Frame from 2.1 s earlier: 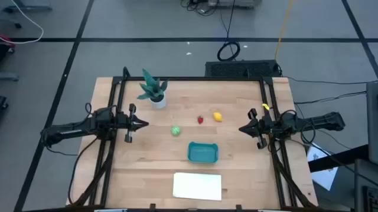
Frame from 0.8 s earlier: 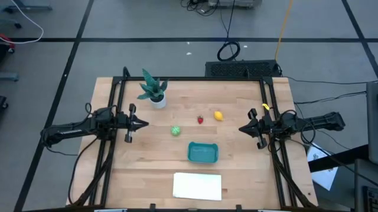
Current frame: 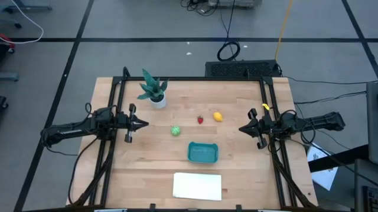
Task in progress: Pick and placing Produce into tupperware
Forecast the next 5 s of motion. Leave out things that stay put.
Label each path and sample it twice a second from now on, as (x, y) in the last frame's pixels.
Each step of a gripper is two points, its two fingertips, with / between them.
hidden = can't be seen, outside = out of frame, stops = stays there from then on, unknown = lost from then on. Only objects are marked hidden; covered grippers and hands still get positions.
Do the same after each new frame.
robot's left gripper: (149, 124)/(149, 125) (149, 124)/(149, 125) (148, 123)/(148, 124) (147, 122)/(147, 123) (147, 118)/(147, 119) (149, 110)/(149, 111) (153, 104)/(153, 105) (164, 102)/(164, 103) (168, 100)/(168, 102) (168, 100)/(168, 101) (172, 99)/(172, 100)

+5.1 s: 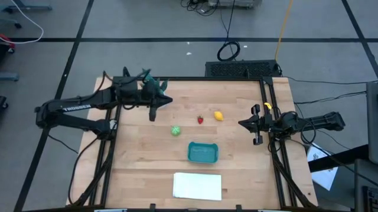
robot's left gripper: (173, 99)/(173, 100) (174, 101)/(175, 102) (175, 103)/(175, 104) (177, 106)/(177, 107) (173, 110)/(173, 111) (173, 113)/(173, 114) (175, 115)/(175, 116) (179, 121)/(178, 122) (180, 123)/(180, 124) (179, 123)/(179, 124) (180, 120)/(178, 126)

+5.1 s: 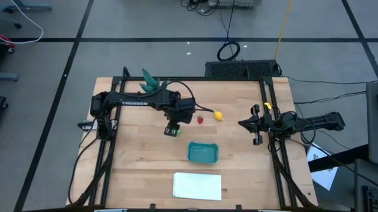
green toy cabbage: (175, 131) (175, 131) (175, 131) (175, 131) (175, 131) (175, 131) (175, 131) (175, 130) (178, 127) (181, 123) (183, 119)
robot's left gripper: (180, 119)/(178, 127) (177, 118)/(174, 132) (180, 122)/(176, 136) (180, 123)/(177, 137) (179, 124)/(177, 137) (180, 124)/(176, 136) (179, 127)/(177, 135) (179, 127)/(177, 134) (181, 124)/(179, 131) (185, 120)/(182, 127) (186, 116)/(184, 123)

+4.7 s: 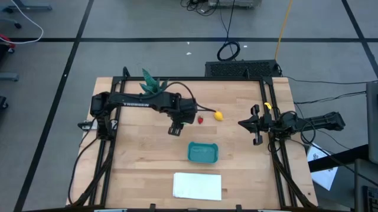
green toy cabbage: (182, 121) (183, 118) (184, 117) (194, 129) (201, 137) (202, 138) (202, 140) (202, 143) (201, 145) (201, 148) (199, 150)
robot's left gripper: (185, 118)/(183, 125) (185, 115)/(183, 122) (186, 113)/(185, 121) (196, 126)/(193, 134) (205, 133)/(203, 141) (205, 134)/(202, 143) (205, 136)/(203, 145) (204, 139)/(202, 147) (204, 142)/(201, 149) (205, 144)/(202, 151) (202, 148)/(199, 155)

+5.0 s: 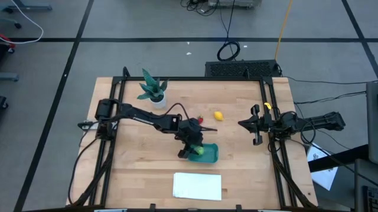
robot's left gripper: (202, 148)/(199, 155) (201, 147)/(197, 154) (201, 146)/(197, 153) (200, 146)/(195, 154) (202, 144)/(197, 153) (203, 141)/(199, 150) (200, 139)/(199, 140) (198, 132)/(198, 132) (193, 118)/(193, 118) (175, 105)/(175, 105) (165, 107)/(165, 107)

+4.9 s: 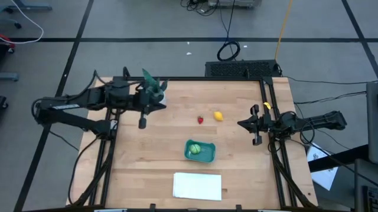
robot's left gripper: (166, 107)/(166, 107) (163, 109)/(163, 109) (162, 109)/(162, 109) (154, 109)/(154, 110) (155, 113)/(155, 113) (155, 117)/(155, 117) stops
robot's right gripper: (238, 122)/(238, 122) (238, 122)/(238, 122) (238, 122)/(238, 122) (238, 122)/(238, 122) (238, 122)/(238, 122) (238, 122)/(238, 122) (237, 117)/(237, 117) (233, 106)/(233, 106) (226, 93)/(226, 93) (222, 79)/(222, 79) (219, 74)/(219, 74)

